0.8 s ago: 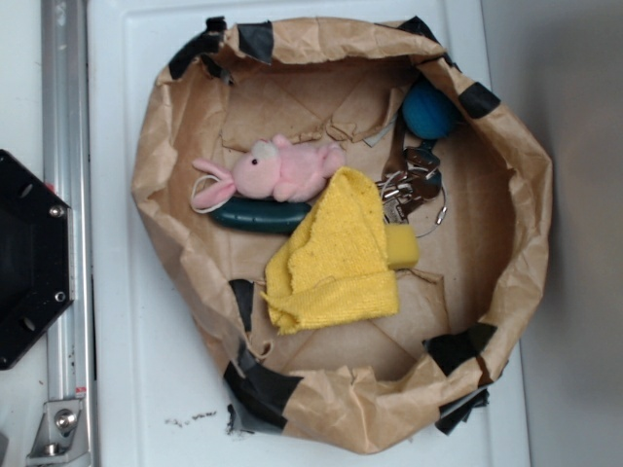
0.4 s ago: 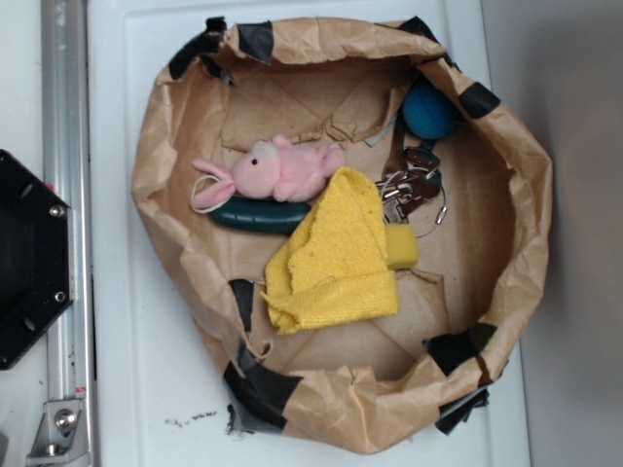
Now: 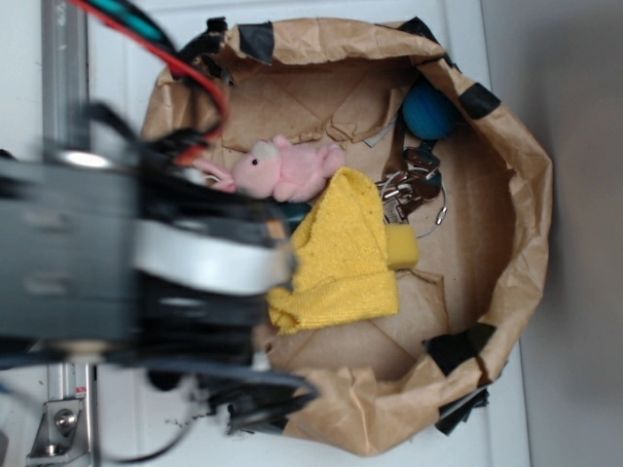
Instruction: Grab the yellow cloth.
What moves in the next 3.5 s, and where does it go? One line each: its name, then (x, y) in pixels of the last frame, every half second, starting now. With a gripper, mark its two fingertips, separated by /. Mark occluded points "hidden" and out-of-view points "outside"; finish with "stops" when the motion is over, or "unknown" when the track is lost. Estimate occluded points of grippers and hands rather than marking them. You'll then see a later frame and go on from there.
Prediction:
yellow cloth: (336, 260) (336, 260) (336, 260) (336, 260) (332, 269) (338, 259) (342, 253) (341, 245)
robot gripper: (219, 219)/(216, 287) (300, 191)/(300, 255) (329, 169)/(342, 229) (339, 173)/(358, 231) (344, 197)/(359, 255) (359, 230)/(361, 261) (365, 238)/(365, 253) (368, 232)/(367, 246)

